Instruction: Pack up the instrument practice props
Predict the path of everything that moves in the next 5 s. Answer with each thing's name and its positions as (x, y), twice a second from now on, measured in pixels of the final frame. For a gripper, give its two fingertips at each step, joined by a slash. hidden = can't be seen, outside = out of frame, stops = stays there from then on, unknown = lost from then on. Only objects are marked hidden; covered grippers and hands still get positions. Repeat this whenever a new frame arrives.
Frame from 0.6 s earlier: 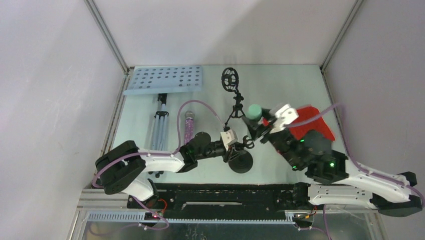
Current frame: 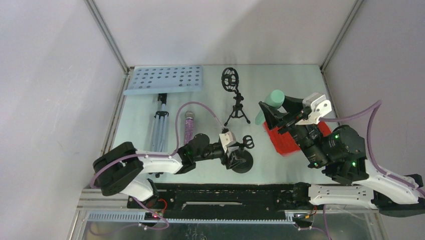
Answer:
mint green microphone: (269, 107) (244, 116) (221, 128) (208, 137) (205, 139) (202, 142) (201, 140) (200, 137) stops
robot's left gripper: (241, 145)/(246, 159) (228, 140)/(235, 159) (206, 135)/(214, 154) (209, 140)/(215, 153) (212, 145)/(214, 150) (203, 145)/(208, 147) (203, 136)/(208, 136) (199, 140)/(204, 141) (198, 139)/(204, 139) (195, 139)/(205, 139) (193, 127)/(208, 126)
robot's right gripper: (259, 102)/(273, 93) (248, 106)/(261, 97) (206, 129)/(215, 119) (197, 139)/(205, 129) (199, 138)/(209, 128) (220, 136)/(237, 126) (236, 136)/(253, 131) (246, 138)/(262, 135) (246, 141)/(263, 138) (250, 141)/(266, 137) (249, 144)/(264, 139)

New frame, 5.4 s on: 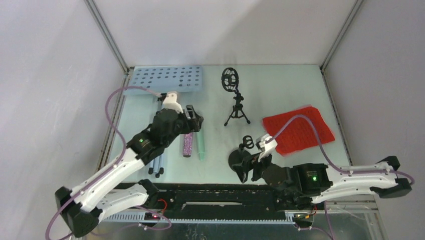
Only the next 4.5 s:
black round-base microphone stand: (242, 156) (242, 156) (241, 150) (256, 130) (262, 107) (262, 103) stops
robot's left gripper: (187, 119)/(202, 118) (177, 127)/(192, 127) (173, 130)/(189, 130) (172, 130)/(188, 130) (170, 129)/(186, 129) (171, 130)/(186, 131) (169, 131)/(185, 132) (163, 134)/(181, 134) (153, 135)/(172, 136) (137, 138)/(156, 137)
robot's right gripper: (233, 165)/(249, 156) (234, 161)/(250, 157) (235, 144)/(241, 143) (253, 124)/(258, 124) (264, 98)/(269, 98) (254, 91)/(259, 91) (249, 94)/(265, 93) (253, 105)/(271, 105) (272, 125)/(289, 123) (278, 137)/(296, 135)

